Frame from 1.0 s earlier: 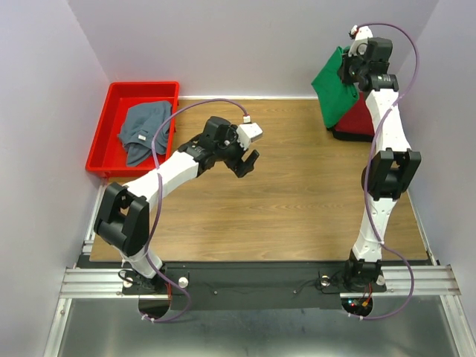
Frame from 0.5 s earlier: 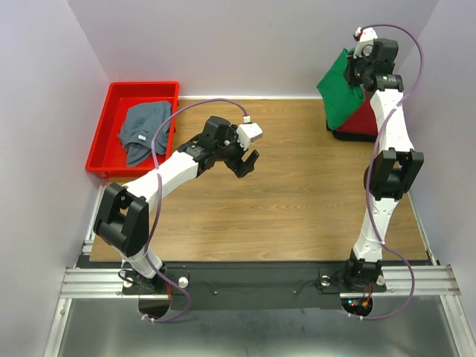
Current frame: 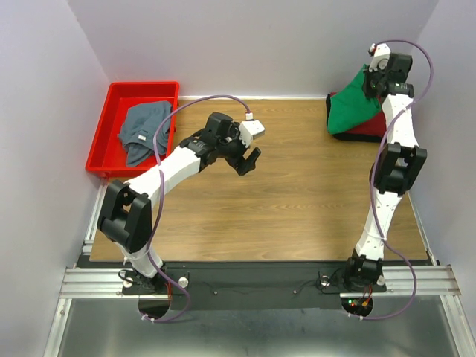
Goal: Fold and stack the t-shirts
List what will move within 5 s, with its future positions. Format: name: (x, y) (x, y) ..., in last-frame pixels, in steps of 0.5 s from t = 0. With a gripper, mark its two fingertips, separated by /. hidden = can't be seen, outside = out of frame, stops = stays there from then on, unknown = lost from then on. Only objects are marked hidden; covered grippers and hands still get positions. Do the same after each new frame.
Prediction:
green t-shirt: (354, 104) (358, 106) (360, 107) (362, 109) stops
robot's left gripper: (243, 150)/(255, 167) (242, 153)/(254, 170) (243, 155)/(254, 171) (243, 155)/(254, 171) (239, 157)/(251, 174) (237, 156)/(248, 173) (236, 156)/(248, 173) (237, 158)/(248, 175) (234, 161)/(246, 176) (225, 155)/(238, 167) (202, 130)/(220, 143)
robot's right gripper: (364, 86)/(364, 86) (373, 92)/(373, 92) (378, 93)/(378, 93) (376, 97)/(394, 92) (369, 88)/(392, 86) (339, 114)/(355, 113) (339, 114)/(356, 113) (373, 79)/(392, 83) (363, 91)/(381, 96) (366, 87)/(384, 92) (349, 87)/(371, 85)

